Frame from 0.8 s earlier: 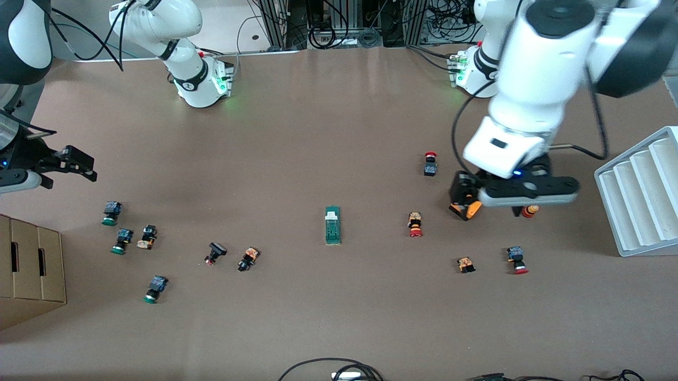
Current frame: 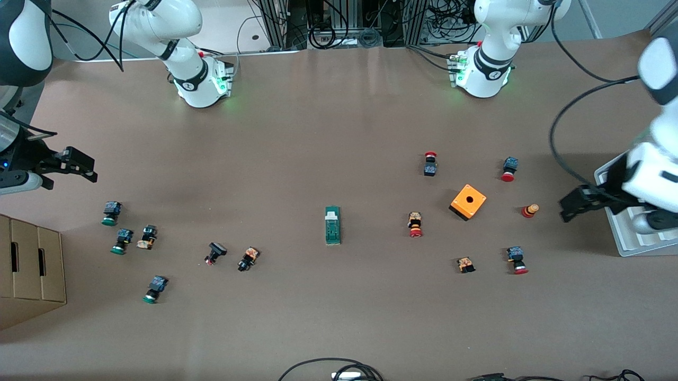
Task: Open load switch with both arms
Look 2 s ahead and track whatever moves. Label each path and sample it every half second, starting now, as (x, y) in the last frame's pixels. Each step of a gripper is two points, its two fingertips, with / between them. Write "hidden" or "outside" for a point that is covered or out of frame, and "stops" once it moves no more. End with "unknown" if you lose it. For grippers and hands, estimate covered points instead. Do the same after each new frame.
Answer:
robot's left gripper: (564, 218)/(608, 211) (601, 213)/(645, 206) (603, 195)/(648, 188) (614, 177)/(659, 168) (607, 180)/(651, 171)

